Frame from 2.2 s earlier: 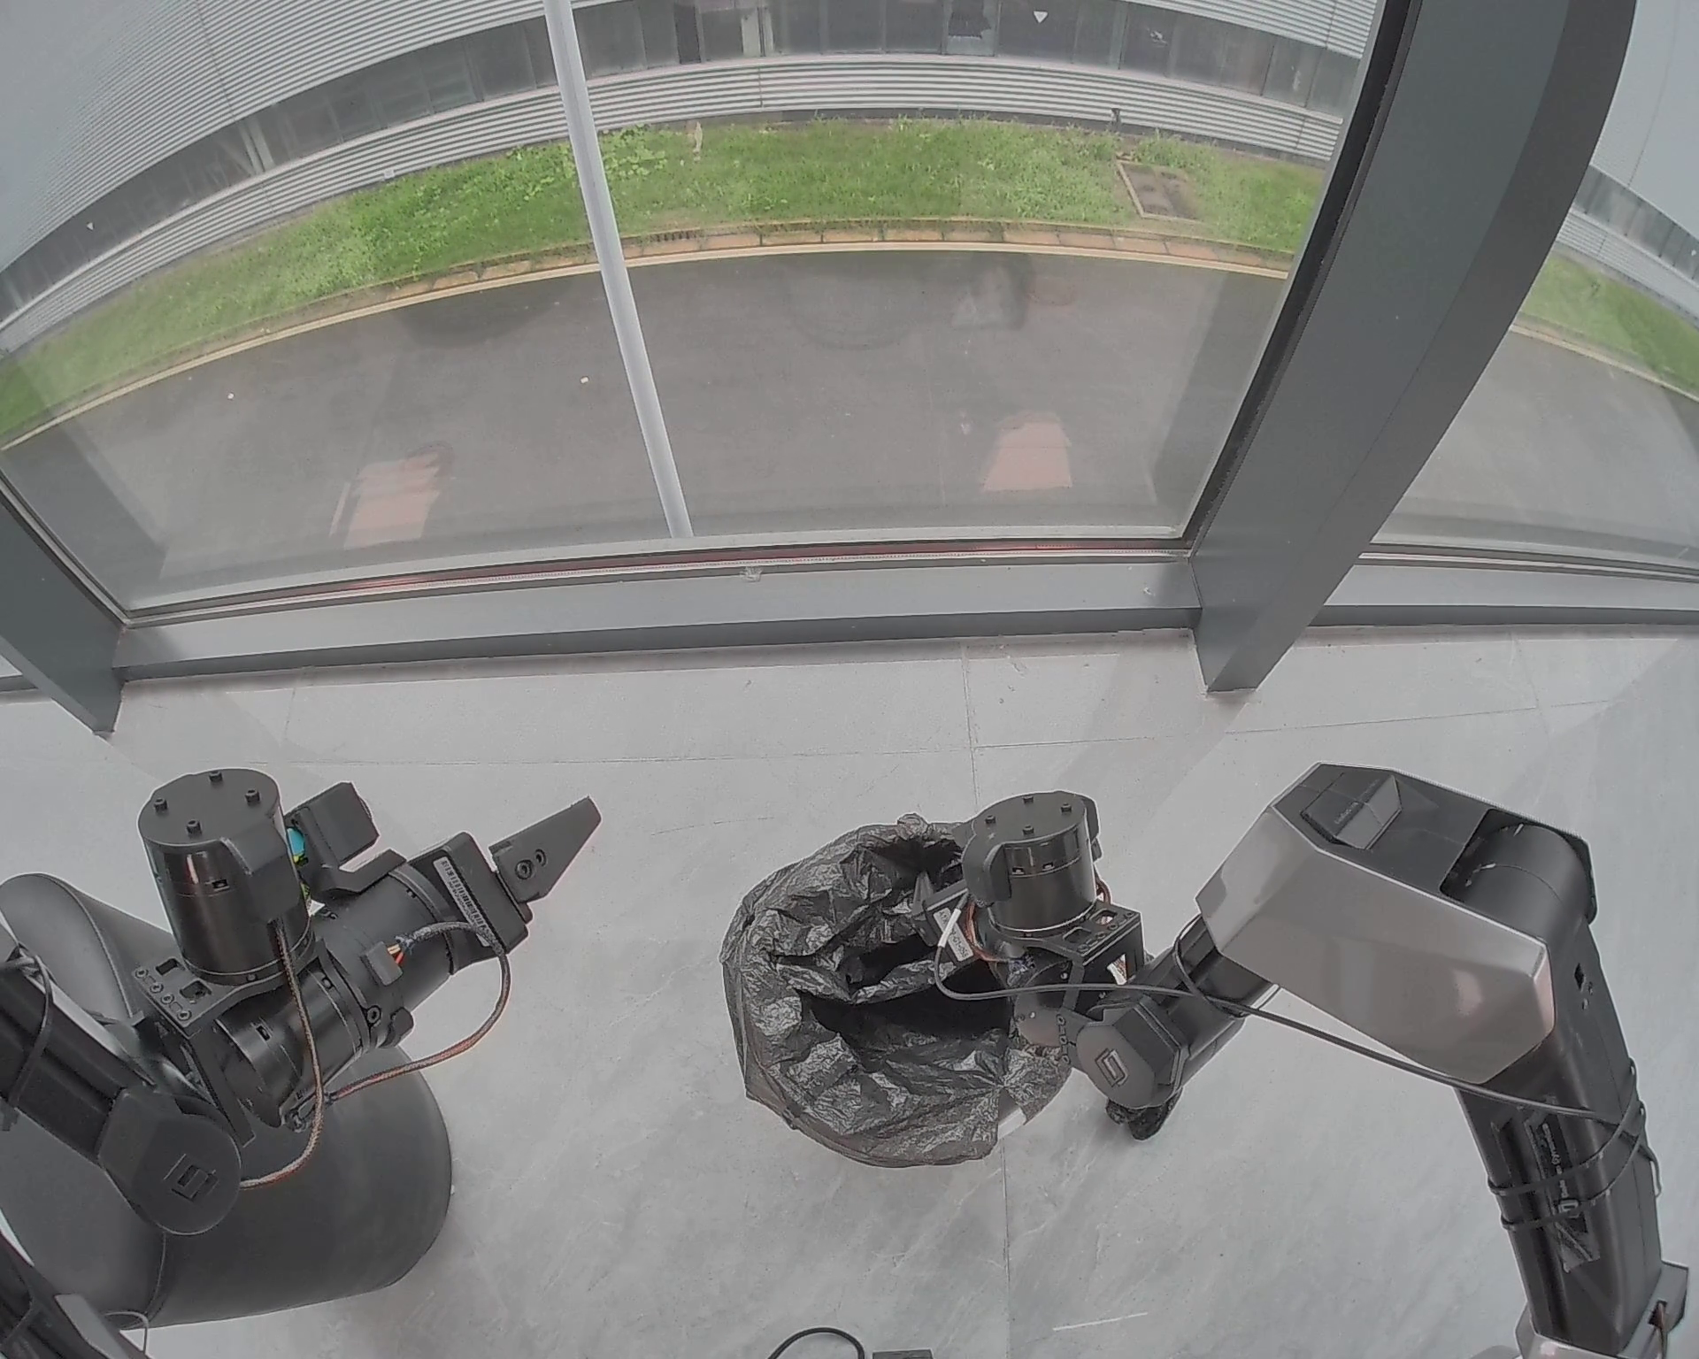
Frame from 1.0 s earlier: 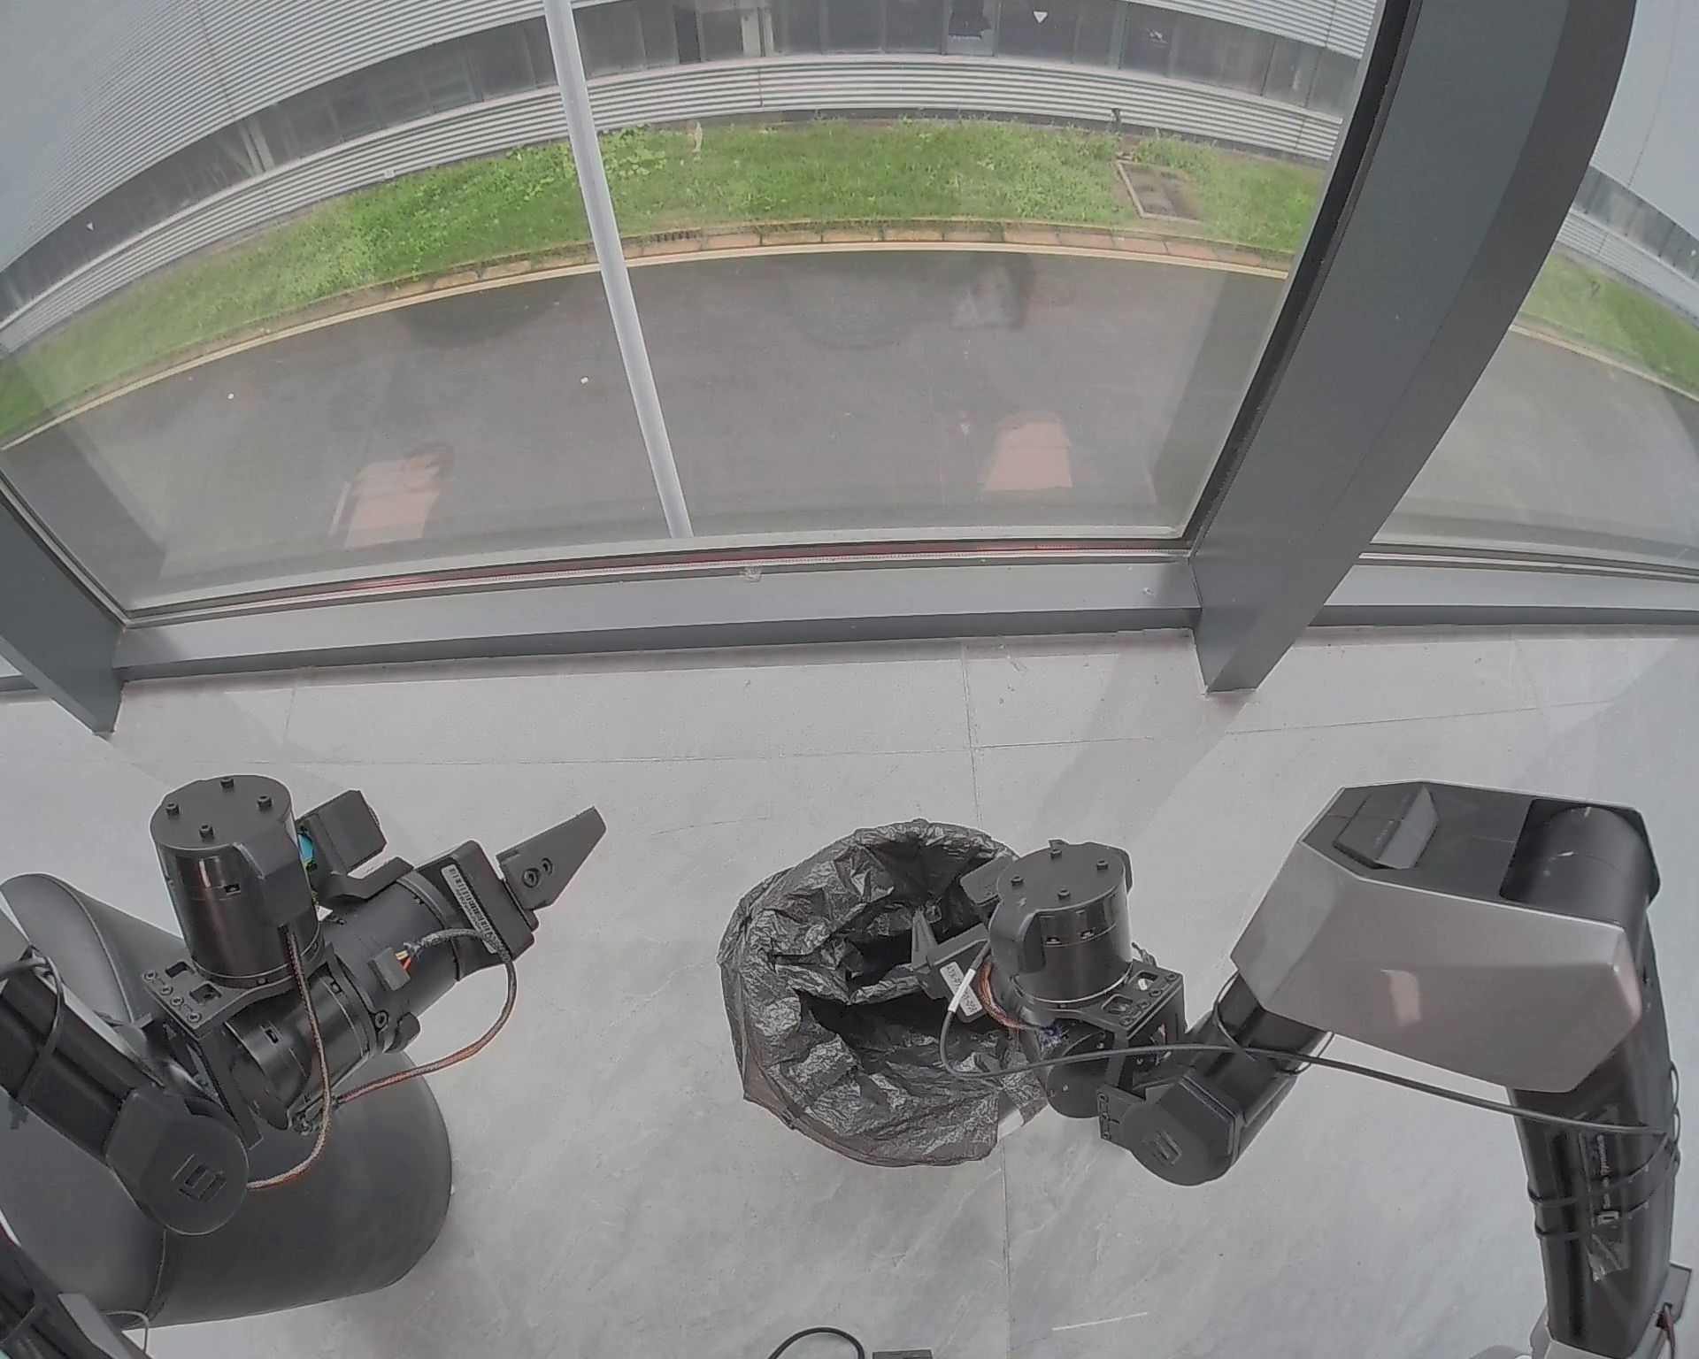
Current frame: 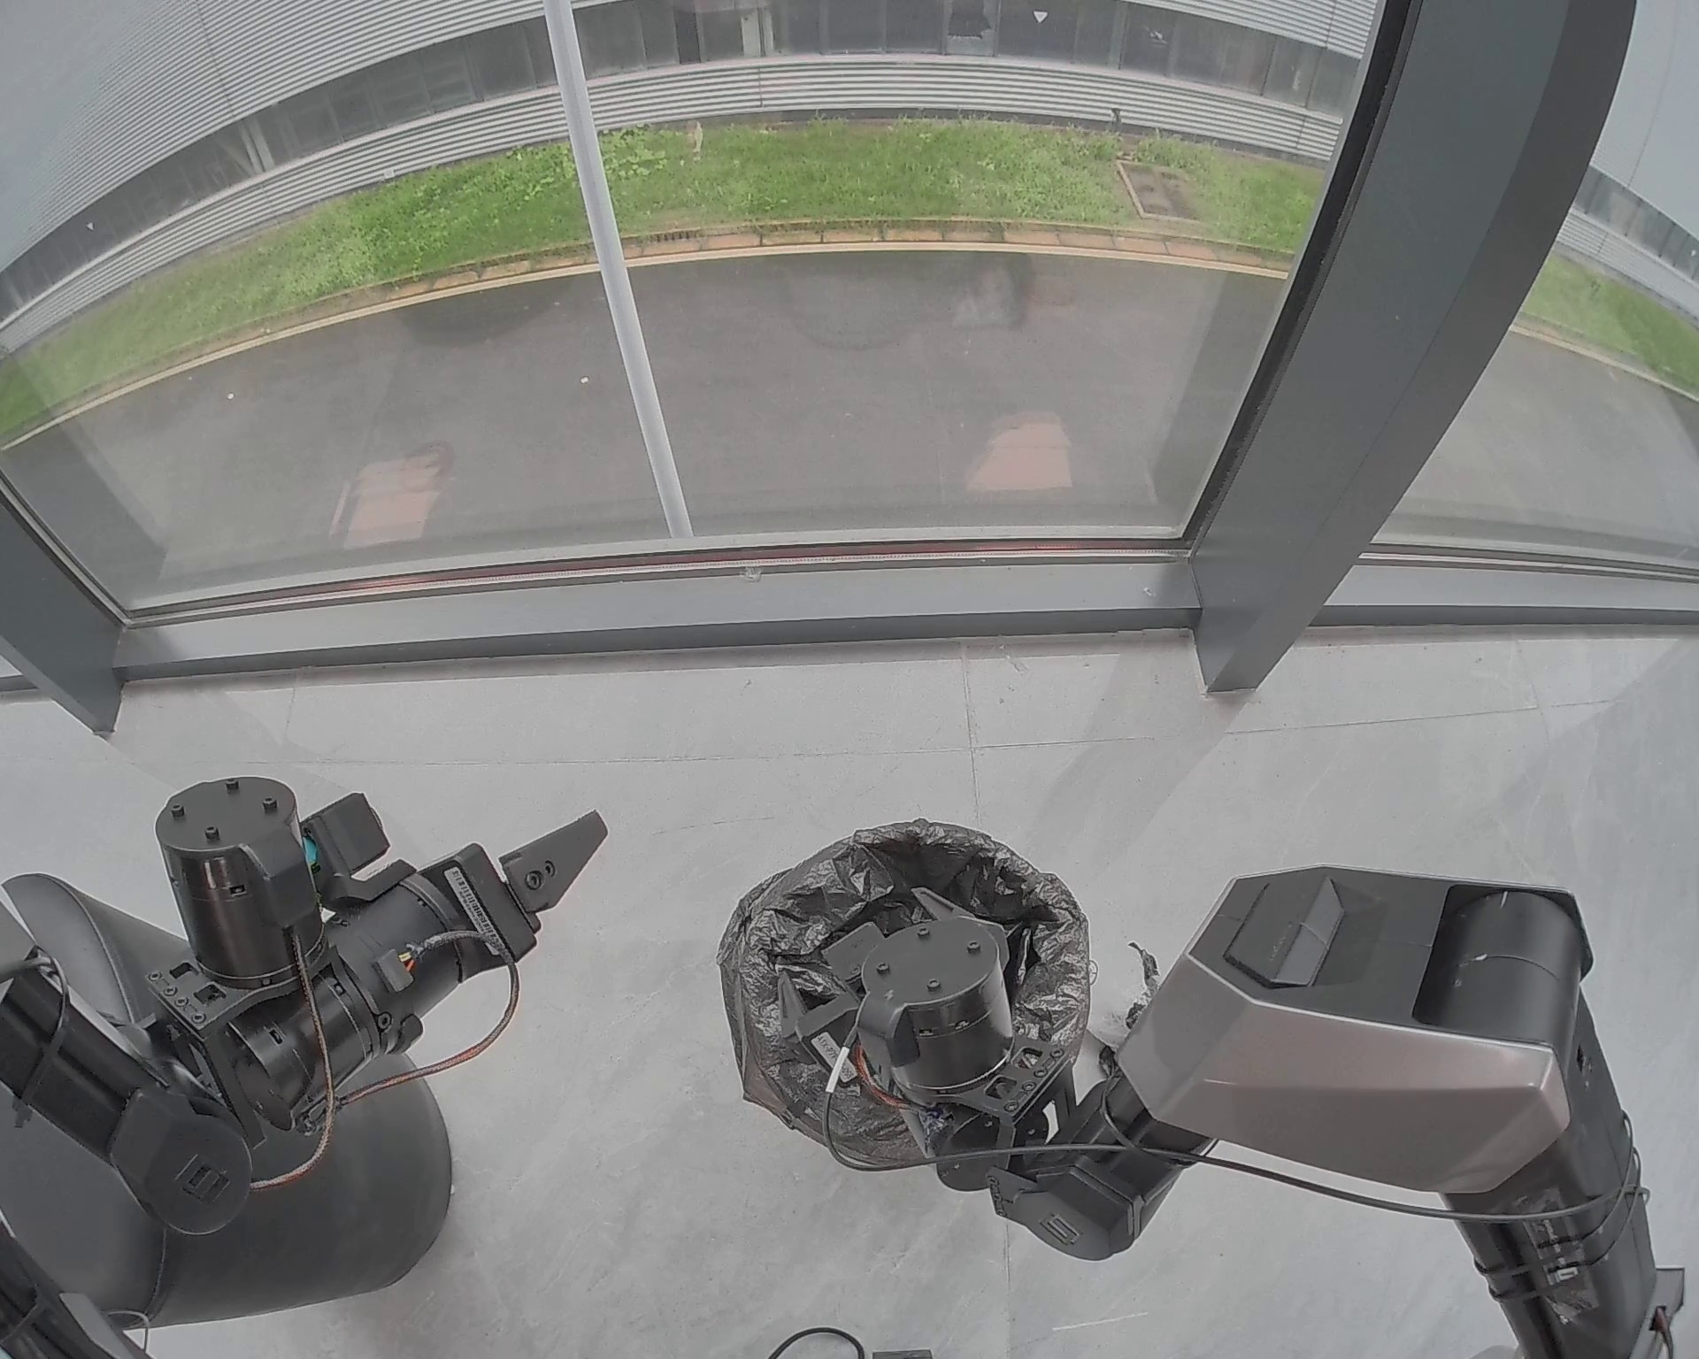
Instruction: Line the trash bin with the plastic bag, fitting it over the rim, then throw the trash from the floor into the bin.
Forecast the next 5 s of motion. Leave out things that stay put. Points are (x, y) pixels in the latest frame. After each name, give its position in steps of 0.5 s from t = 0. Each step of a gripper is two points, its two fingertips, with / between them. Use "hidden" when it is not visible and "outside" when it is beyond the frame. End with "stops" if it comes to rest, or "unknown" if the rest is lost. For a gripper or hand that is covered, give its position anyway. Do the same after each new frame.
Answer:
robot's left gripper: (490, 875)/(601, 830) (492, 880)/(604, 836) (497, 889)/(609, 846) (498, 890)/(610, 847) (409, 826)/(541, 814) (236, 984)/(366, 1021) (114, 1117)/(217, 1141) (57, 1182)/(153, 1191) (58, 1183)/(161, 1199) (67, 1183)/(173, 1206) (71, 1182)/(178, 1208)
robot's right gripper: (793, 975)/(916, 898) (801, 968)/(918, 899) (841, 965)/(953, 902) (856, 1008)/(981, 936) (1055, 952)/(1197, 897) (1146, 914)/(1271, 877) (1127, 871)/(1239, 854) (1108, 870)/(1210, 855) (1077, 828)/(1176, 809) (1055, 816)/(1150, 794) (1060, 924)/(1151, 899)

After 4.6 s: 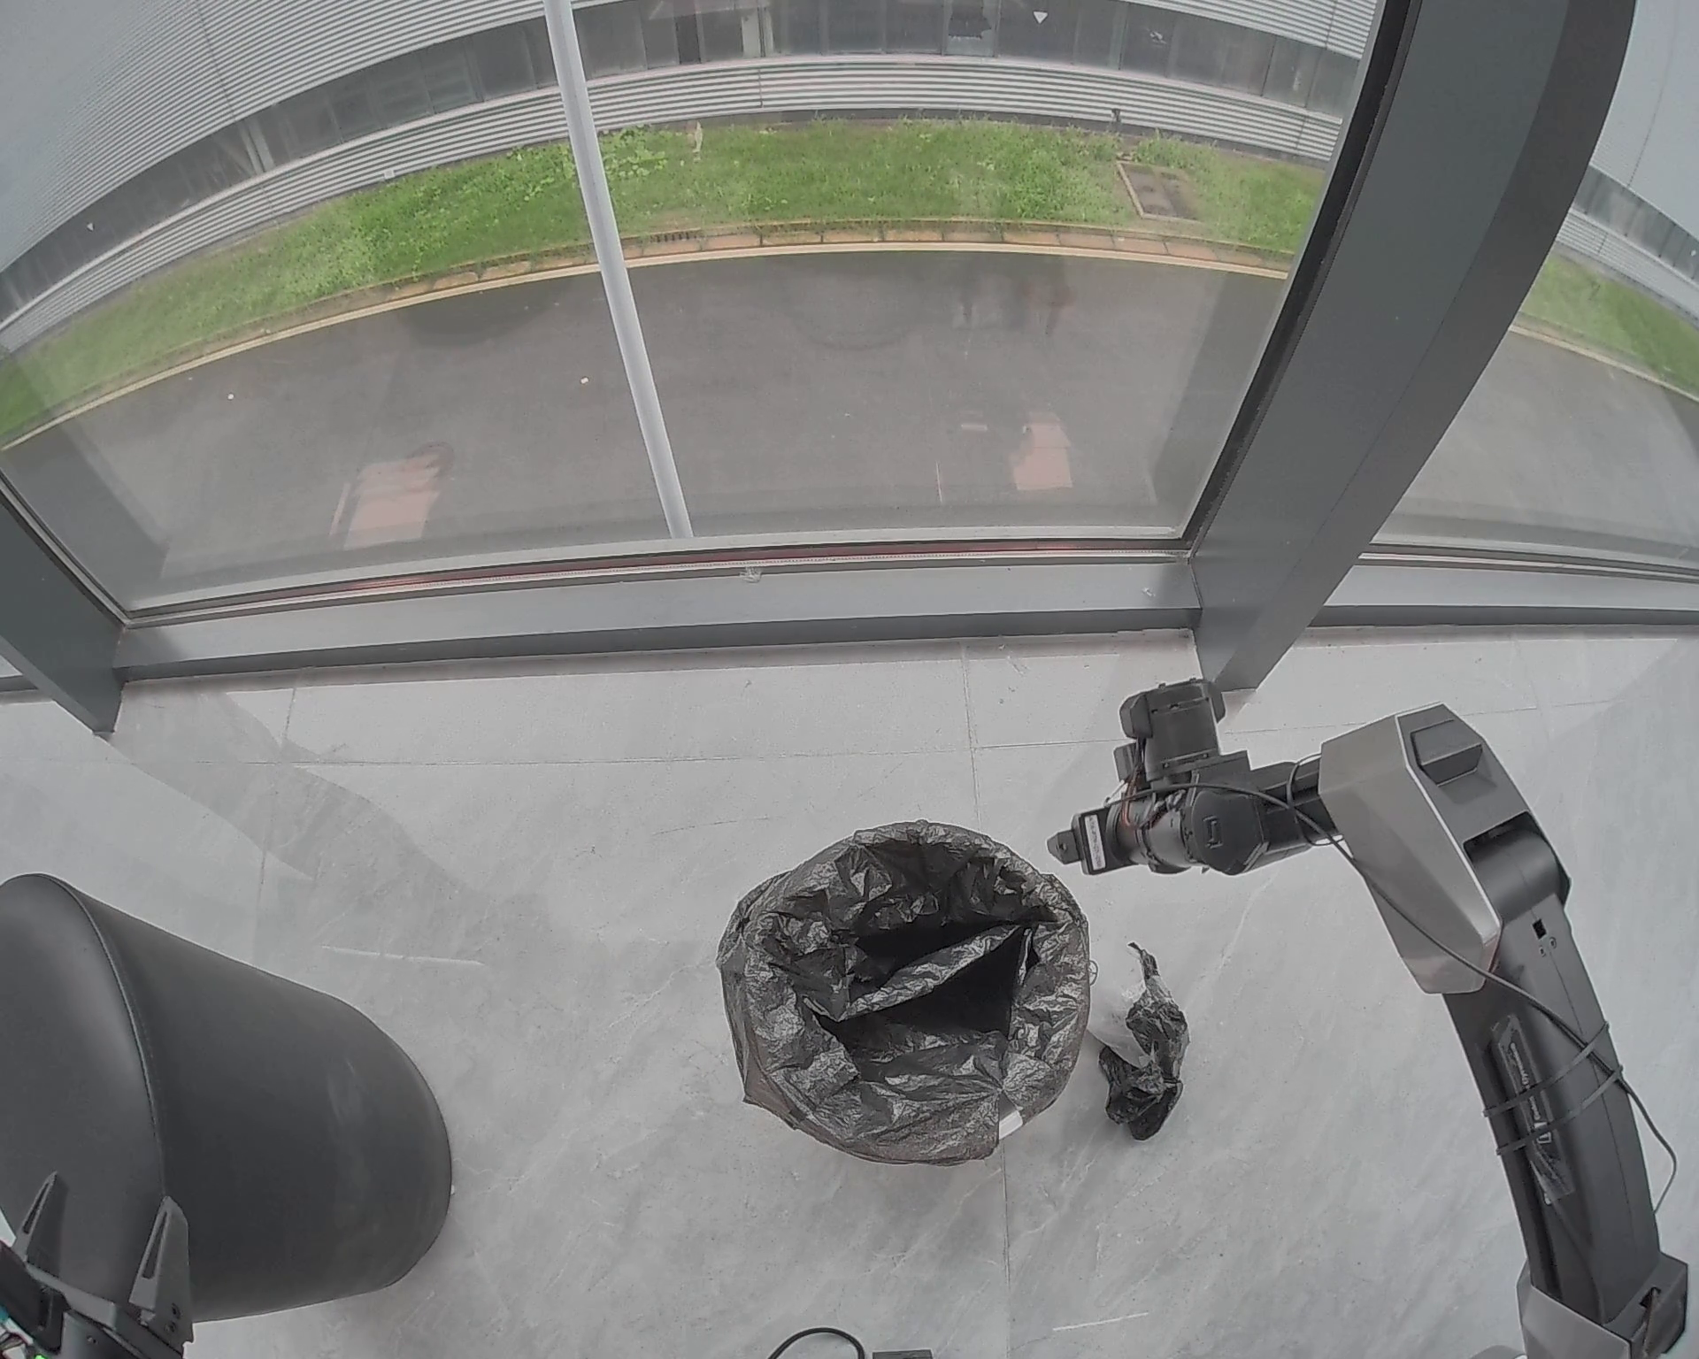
crumpled black and white plastic trash: (1136, 1046) (1136, 1046) (1136, 1046) (1150, 1043) (1151, 1047) (1154, 1045) (1157, 1010) (1159, 954) (1156, 941) stops
robot's right gripper: (1055, 847)/(1148, 824) (1061, 928)/(1151, 904) (1067, 960)/(1157, 933) (1069, 985)/(1159, 955) (1068, 985)/(1148, 957) (1106, 972)/(1112, 970) (1137, 909)/(1143, 908) (1145, 849)/(1151, 848) (1142, 802)/(1147, 801) (1100, 851)/(1191, 831) (1107, 930)/(1196, 902)

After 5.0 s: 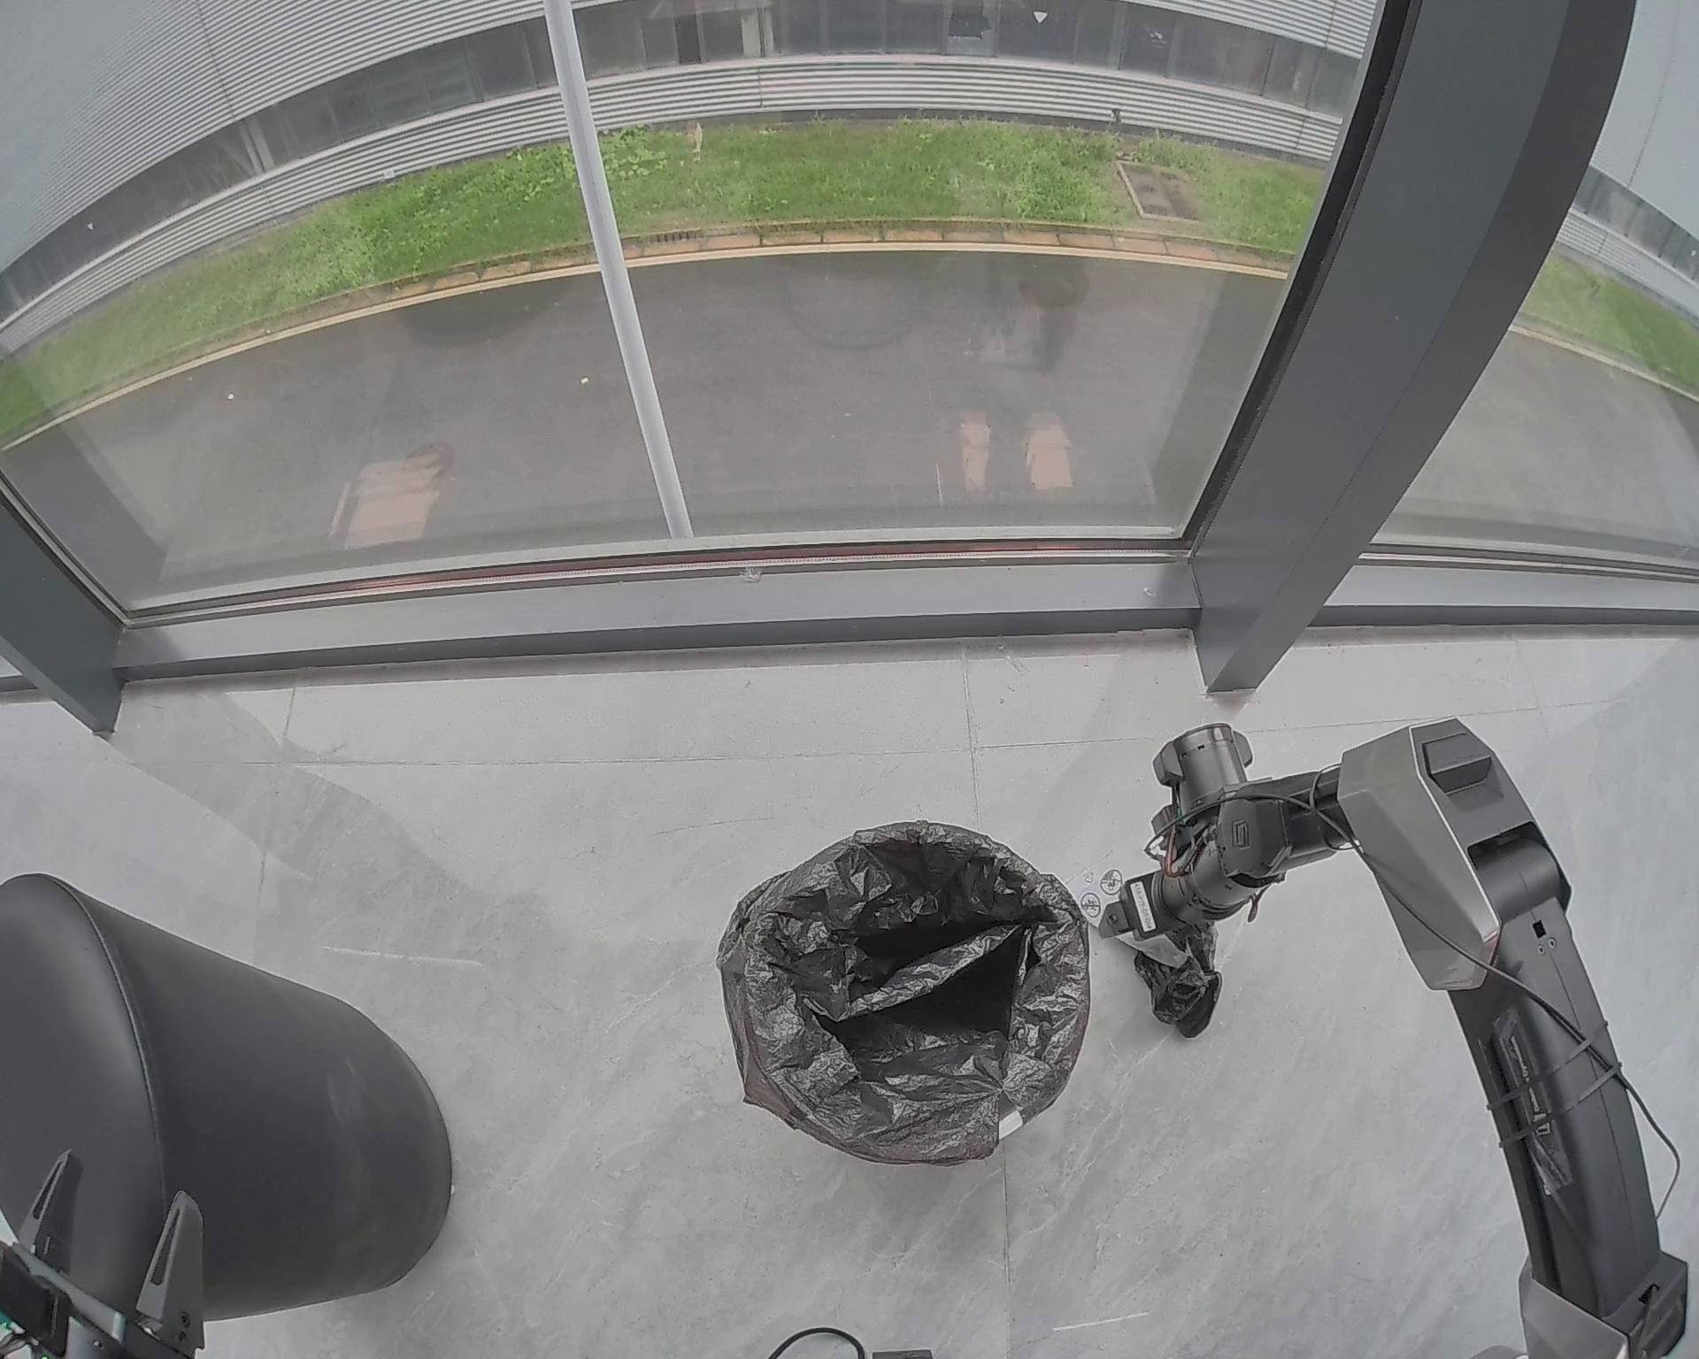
crumpled black and white plastic trash: (1152, 940) (1129, 938) (1118, 853) (1126, 644) (1134, 435) (969, 584) (855, 756) (797, 880) (804, 906) (859, 946) (882, 965)
robot's left gripper: (84, 1161)/(191, 1202) (83, 1161)/(190, 1201) (80, 1160)/(186, 1199) (59, 1154)/(162, 1184) (83, 1158)/(200, 1216) (87, 1163)/(203, 1219) stops
robot's right gripper: (1107, 930)/(1196, 902) (1148, 939)/(1155, 937) (1153, 857)/(1160, 856) (1209, 623)/(1216, 622) (1185, 431)/(1195, 431) (1030, 578)/(1042, 576) (913, 735)/(925, 732) (859, 867)/(870, 862) (856, 896)/(867, 891) (908, 928)/(918, 923) (882, 953)/(944, 925)

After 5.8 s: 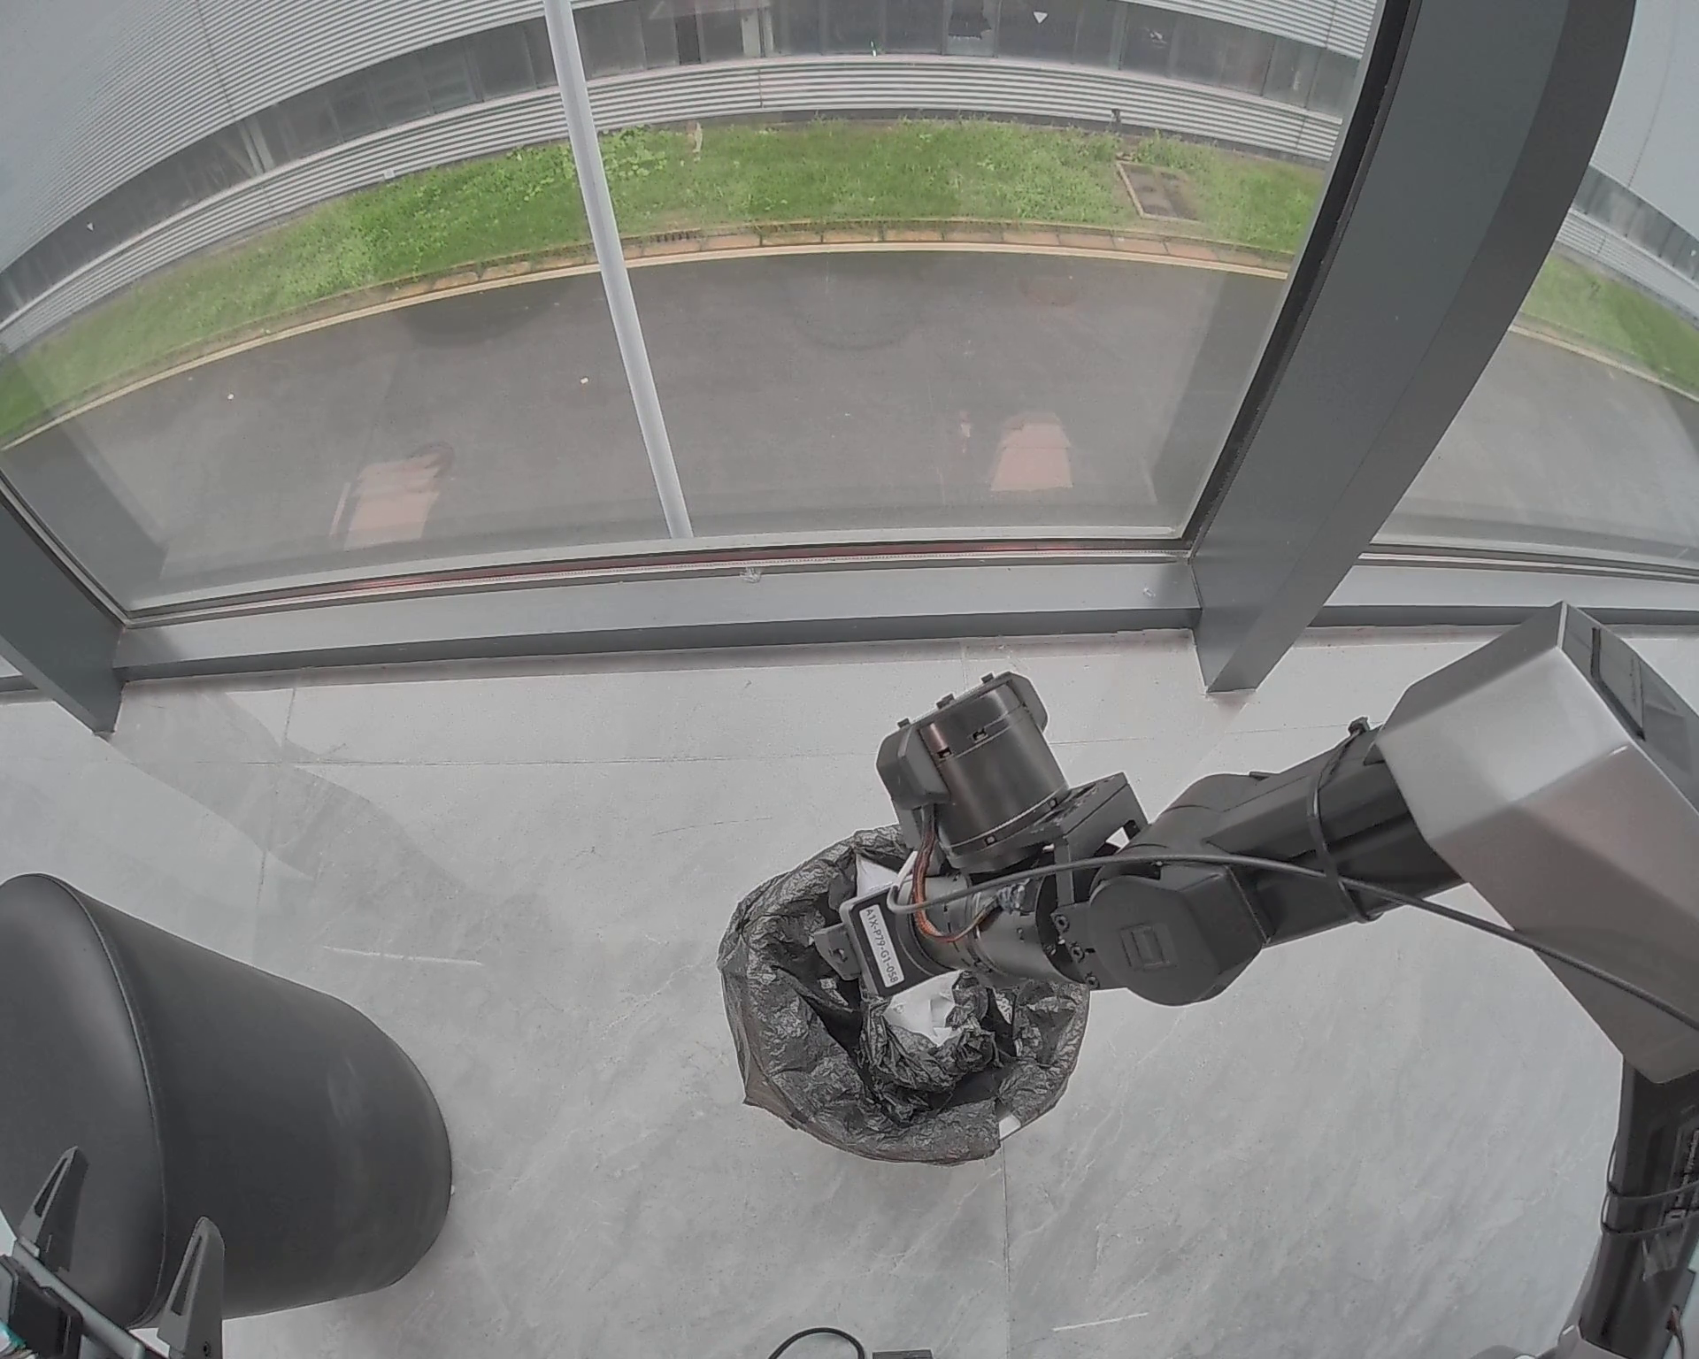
robot's right gripper: (827, 936)/(950, 885) (872, 929)/(878, 927) (863, 934)/(869, 931) (890, 946)/(896, 944) (903, 962)/(908, 960) (910, 970)/(915, 968) (917, 930)/(923, 928) (1123, 706)/(1129, 705) (1573, 567)/(1577, 566) outside outside

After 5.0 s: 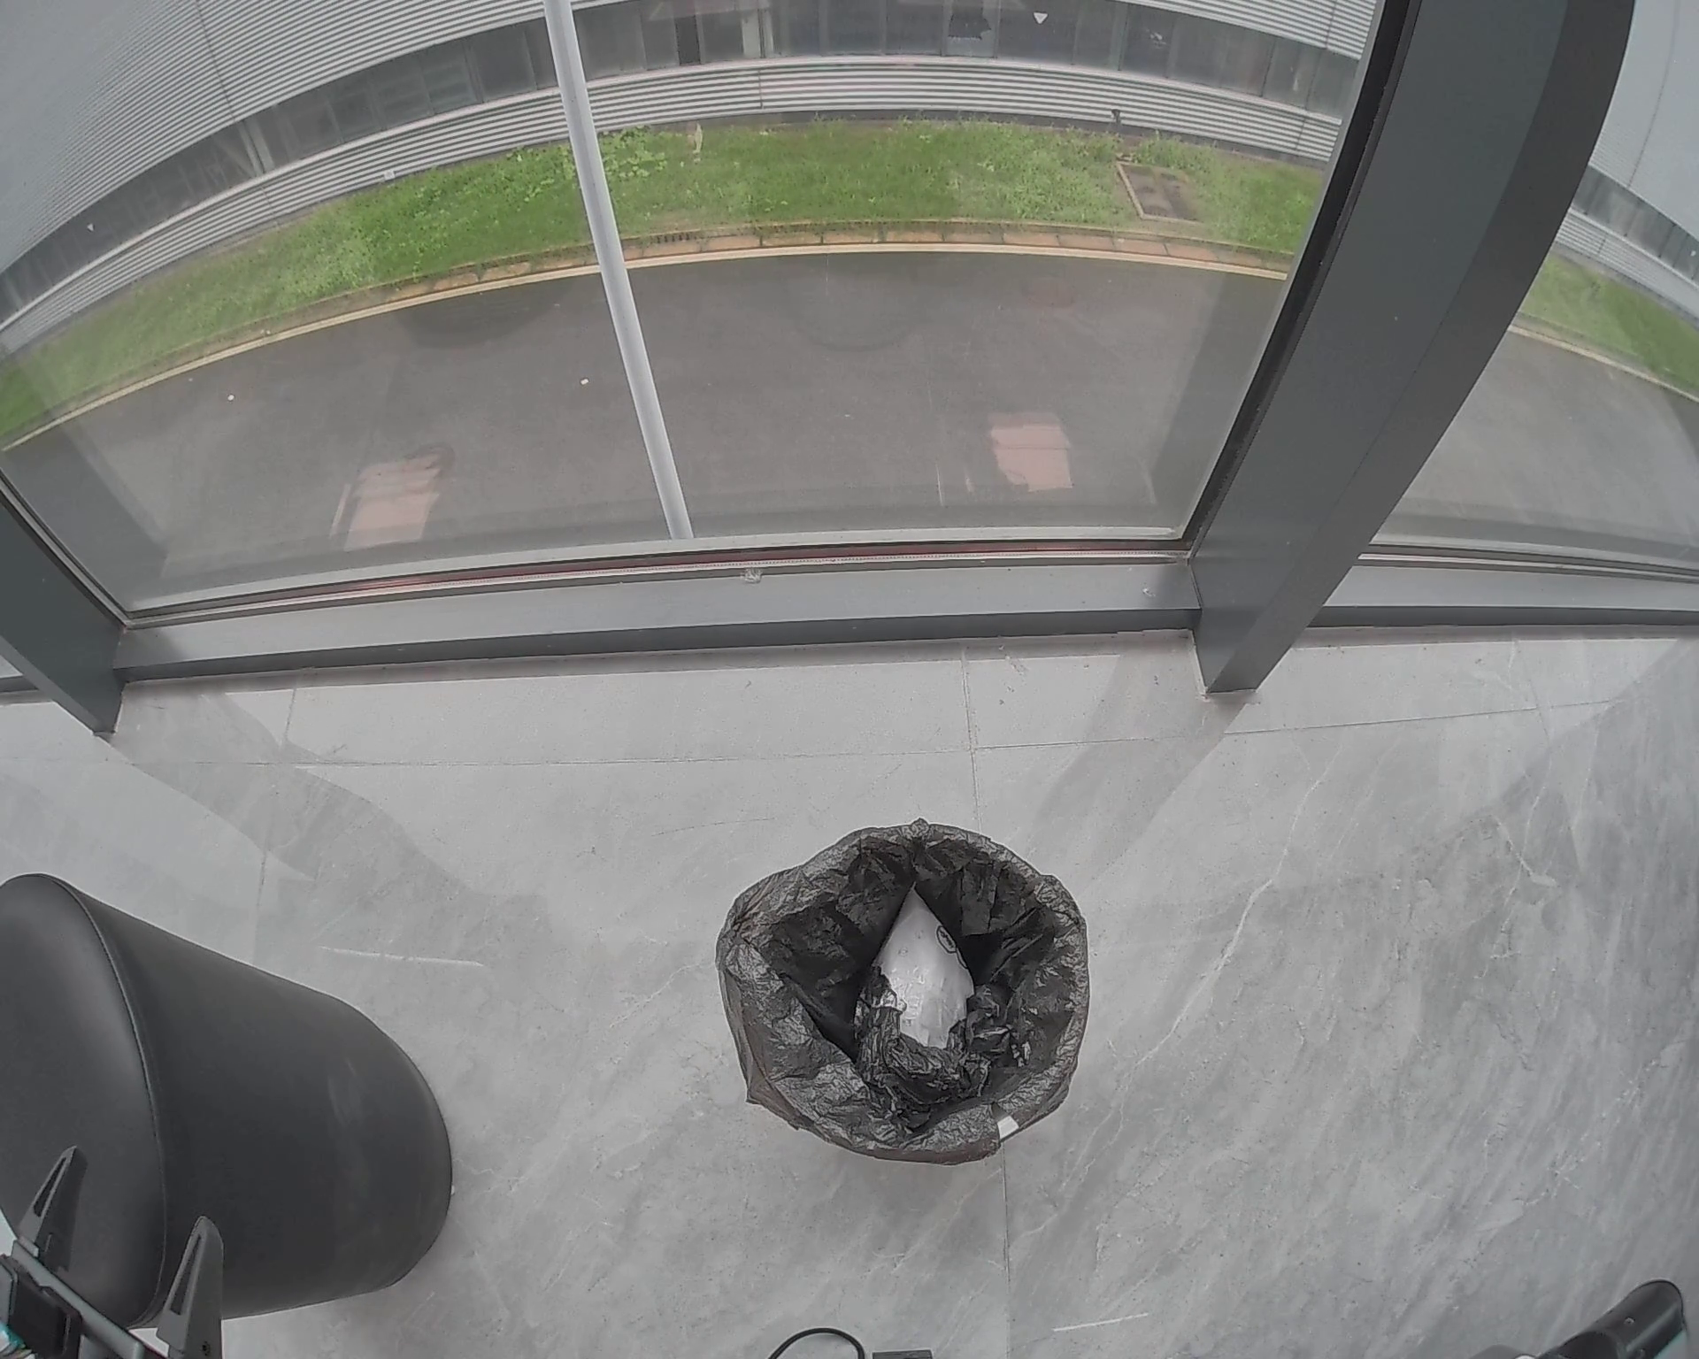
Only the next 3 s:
robot's right gripper: outside outside (1669, 1091)/(1673, 1088) (1652, 1106)/(1656, 1103) stops

